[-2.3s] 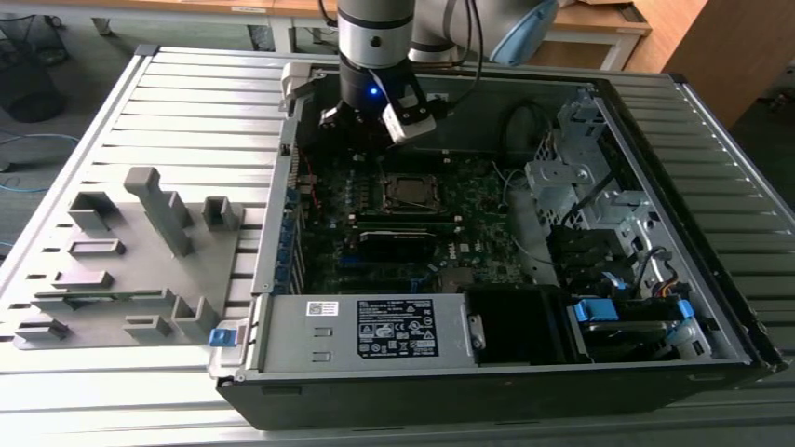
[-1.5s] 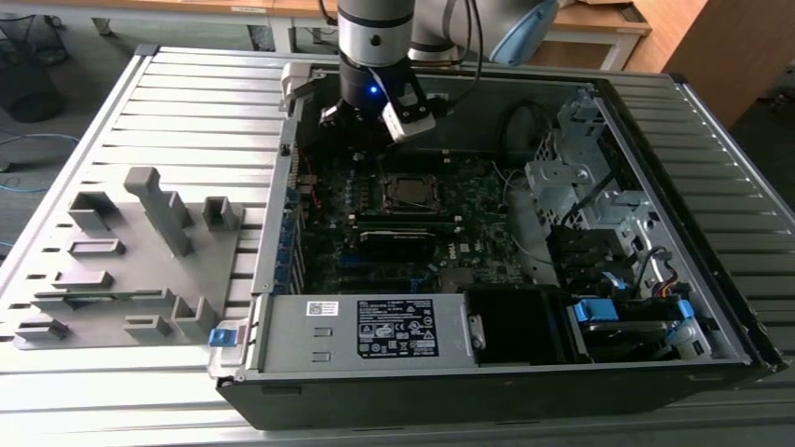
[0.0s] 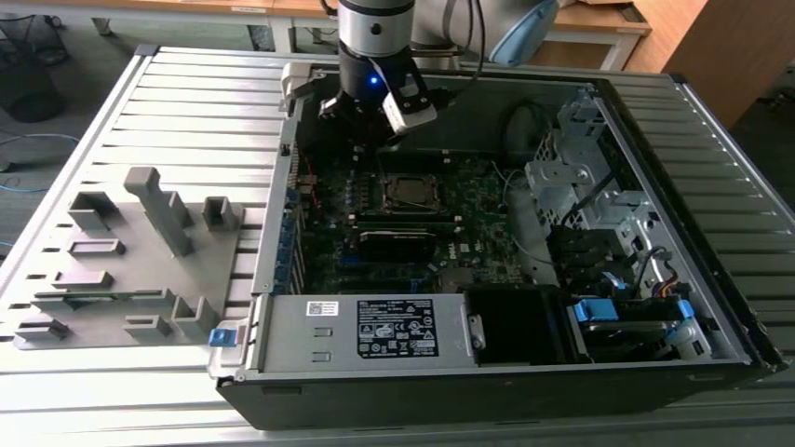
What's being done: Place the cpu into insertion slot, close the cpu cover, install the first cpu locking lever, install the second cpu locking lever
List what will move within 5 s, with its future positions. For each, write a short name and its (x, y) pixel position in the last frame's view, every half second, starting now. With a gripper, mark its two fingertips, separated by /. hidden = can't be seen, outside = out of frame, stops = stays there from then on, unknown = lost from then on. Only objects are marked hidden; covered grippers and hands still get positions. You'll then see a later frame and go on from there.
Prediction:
gripper: (372, 167)/(372, 167) (373, 165)/(372, 165) (372, 162)/(372, 162) (368, 162)/(368, 162) (367, 160)/(367, 160) (367, 158)/(367, 158) (367, 154)/(367, 154) (367, 150)/(367, 150) (367, 149)/(367, 149) (371, 149)/(371, 149) (378, 149)/(378, 149)

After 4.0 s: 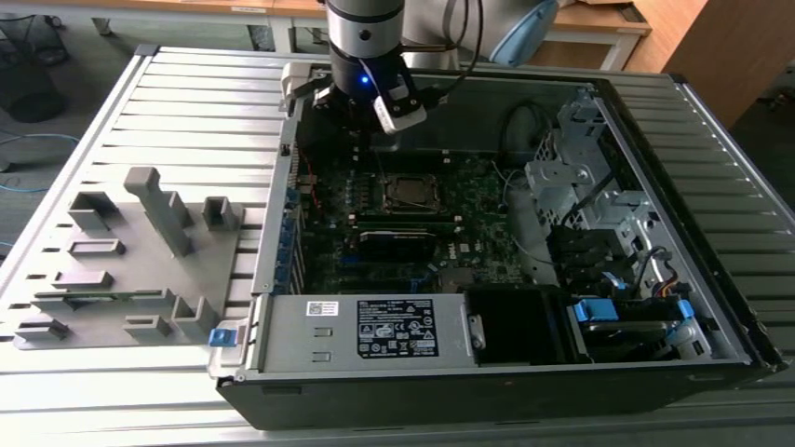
metal cpu locking lever: (378, 160) (381, 159) (384, 158) (390, 159) (397, 162) (405, 164) stops
gripper: (367, 149)/(367, 149) (371, 149)/(371, 149) (378, 149)/(378, 149) (386, 149)/(385, 149) (392, 149)/(392, 149) (393, 149)/(393, 149) (394, 150)/(394, 150) (396, 151)/(395, 151) stops

